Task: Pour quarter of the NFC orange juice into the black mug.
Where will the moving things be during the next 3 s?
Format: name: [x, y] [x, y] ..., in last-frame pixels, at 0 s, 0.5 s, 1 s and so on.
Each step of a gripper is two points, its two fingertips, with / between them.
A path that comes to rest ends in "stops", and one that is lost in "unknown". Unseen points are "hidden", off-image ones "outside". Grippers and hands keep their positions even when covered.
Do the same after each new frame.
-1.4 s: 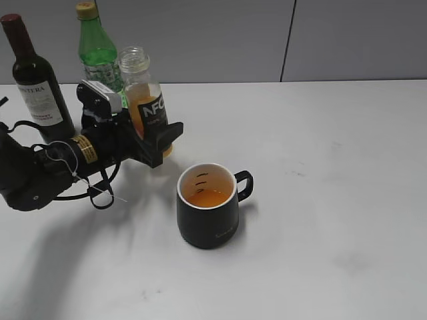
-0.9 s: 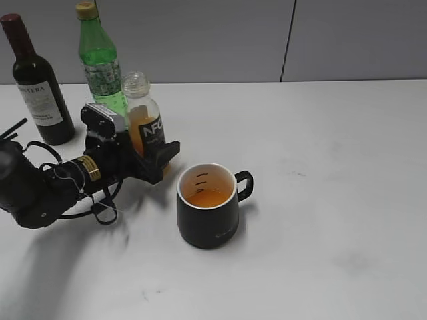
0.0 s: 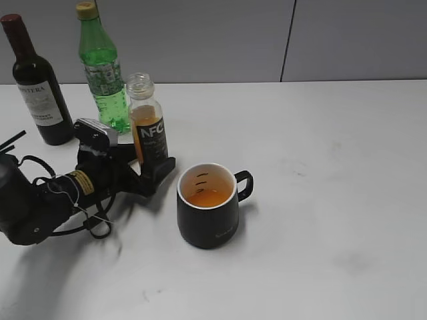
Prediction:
robot's left gripper: [148, 145]/[174, 163] [125, 152]/[155, 171] [71, 151]/[107, 169] outside/[15, 202] outside outside outside

